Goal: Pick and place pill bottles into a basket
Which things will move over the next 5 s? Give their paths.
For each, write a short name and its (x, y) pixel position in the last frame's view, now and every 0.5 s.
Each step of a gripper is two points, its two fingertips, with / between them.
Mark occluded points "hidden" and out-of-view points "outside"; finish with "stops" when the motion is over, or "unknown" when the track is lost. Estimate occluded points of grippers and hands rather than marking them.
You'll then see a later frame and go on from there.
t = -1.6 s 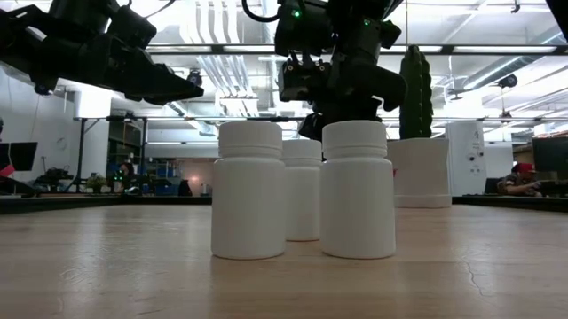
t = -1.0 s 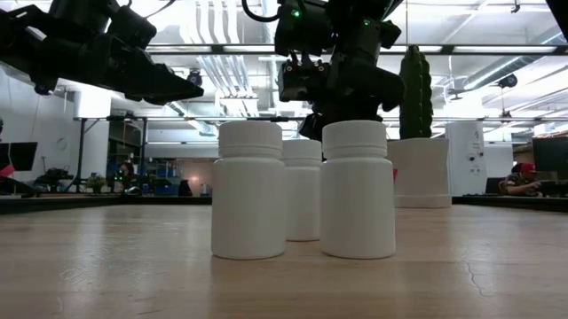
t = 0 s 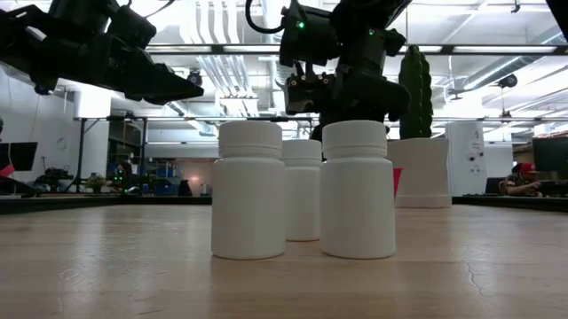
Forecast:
white pill bottle: hidden hidden hidden hidden hidden hidden hidden hidden (286, 78) (283, 67) (281, 60)
red plastic basket: (336, 194) (341, 194) (346, 193) (350, 194) stops
robot's left gripper: (204, 90)/(196, 86) (204, 87)/(197, 83) (204, 87)/(197, 83) (204, 87)/(197, 83) (204, 87)/(197, 83) (204, 86)/(197, 82) (203, 82)/(195, 77) (203, 81)/(195, 77) (203, 81)/(194, 82) (219, 60)/(214, 72) (244, 62)/(238, 83)
robot's right gripper: (338, 189)/(327, 194) (340, 198)/(329, 202) (344, 216)/(333, 219) (344, 217)/(335, 219) (338, 204)/(329, 206) (347, 197)/(337, 200) (343, 176)/(334, 180) (329, 134)/(321, 140) (292, 81)/(289, 88) (291, 72)/(289, 79) (291, 69)/(289, 76)

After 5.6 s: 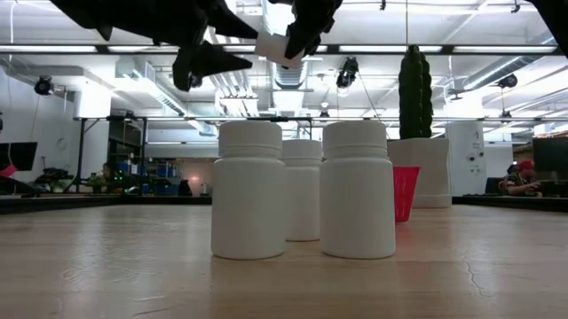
robot's left gripper: (259, 37)/(253, 63) (260, 30)/(255, 57) (266, 34)/(261, 62) (282, 34)/(277, 62) (280, 33)/(275, 62) (279, 37)/(276, 57) (279, 37)/(276, 56) (281, 25)/(278, 47) (280, 32)/(276, 53) (279, 35)/(275, 55) (278, 38)/(274, 58)

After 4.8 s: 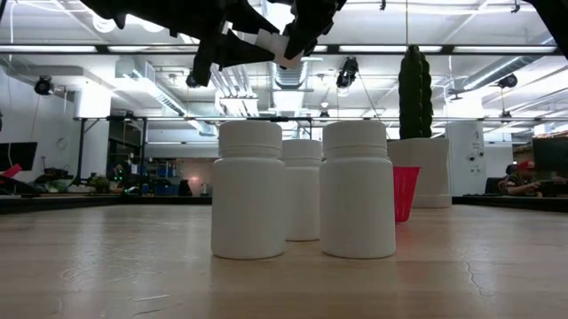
white pill bottle: (280, 49) (280, 49) (280, 49) (279, 54) (278, 60) (278, 63) (278, 62) (279, 63) (295, 58) (304, 95) (299, 123)
robot's left gripper: (278, 37)/(275, 57) (278, 40)/(274, 57) (277, 41)/(274, 56) (276, 46)/(273, 62) (273, 55)/(269, 70) (274, 53)/(271, 65) (274, 54)/(271, 65) (276, 57)/(269, 65) (298, 52)/(286, 55) (307, 90)/(292, 89) (301, 122)/(283, 121)
robot's right gripper: (287, 55)/(283, 63) (287, 55)/(283, 63) (287, 55)/(282, 63) (286, 51)/(281, 62) (304, 47)/(300, 53) (319, 34)/(322, 36) (312, 18)/(312, 19) (331, 37)/(331, 37) (350, 40)/(350, 40) (354, 51)/(354, 51) (354, 51)/(354, 51)

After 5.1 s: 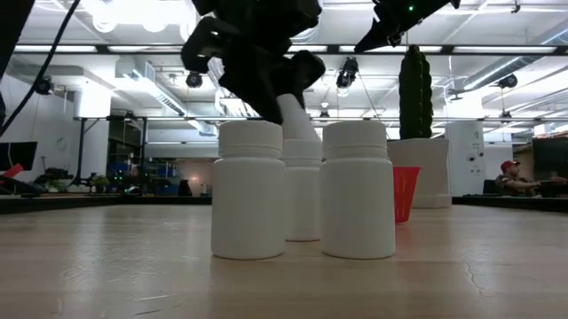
white pill bottle: (298, 128) (301, 124) (301, 123) (300, 123) (318, 124) (320, 135) hidden hidden hidden hidden hidden
red plastic basket: (354, 194) (354, 194) (354, 194) (354, 194) (354, 194) (354, 194) (351, 194) (347, 194) (343, 194) (338, 194) (332, 193)
robot's left gripper: (303, 126)/(285, 125) (309, 118)/(292, 120) (304, 126)/(287, 128) (303, 125)/(285, 126) (327, 137)/(310, 141) (324, 128)/(307, 131) (310, 162)/(290, 164) (306, 166)/(286, 168) (298, 168)/(278, 169) (292, 169)/(272, 170) (290, 170)/(270, 170)

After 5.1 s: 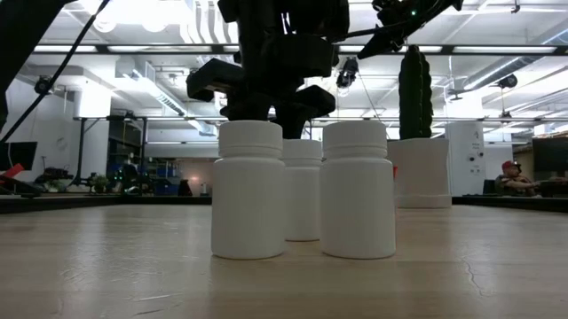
robot's left gripper: (290, 170)/(270, 170) (294, 176)/(273, 176) (295, 179)/(274, 180) (300, 178)/(275, 180) (307, 161)/(282, 161) (307, 98)/(286, 95) (272, 47)/(263, 44) (239, 39)/(236, 39) (206, 21)/(203, 21) (191, 34)/(189, 34) (182, 31)/(180, 31)
robot's right gripper: (357, 57)/(357, 57) (357, 57)/(357, 57) (357, 57)/(357, 57) (357, 57)/(357, 57) (357, 57)/(357, 57) (358, 59)/(358, 59) (357, 66)/(357, 66) (348, 63)/(348, 63) (336, 54)/(336, 54) (349, 44)/(349, 44) (351, 41)/(351, 41)

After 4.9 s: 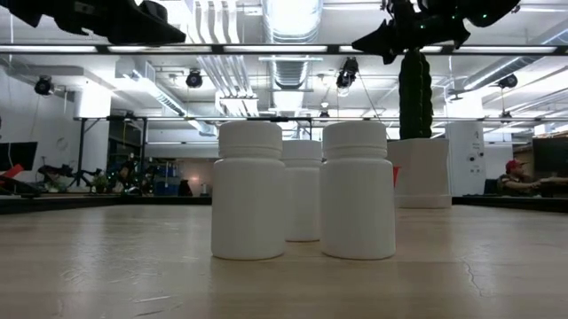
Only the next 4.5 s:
robot's left gripper: (184, 37)/(182, 36) (182, 32)/(180, 31) (183, 34)/(181, 34) (183, 34)/(181, 34) (180, 26)/(177, 25) (166, 47)/(163, 46) (169, 59)/(167, 58) (169, 61)/(167, 60) (171, 65)/(169, 64) (172, 66)/(170, 65)
robot's right gripper: (351, 44)/(351, 44) (347, 32)/(347, 32) (351, 15)/(351, 15) (354, 20)/(354, 20) (355, 24)/(355, 24) (374, 54)/(374, 54) (371, 57)/(371, 57) (358, 46)/(356, 49) (360, 27)/(351, 49) (359, 9)/(347, 39)

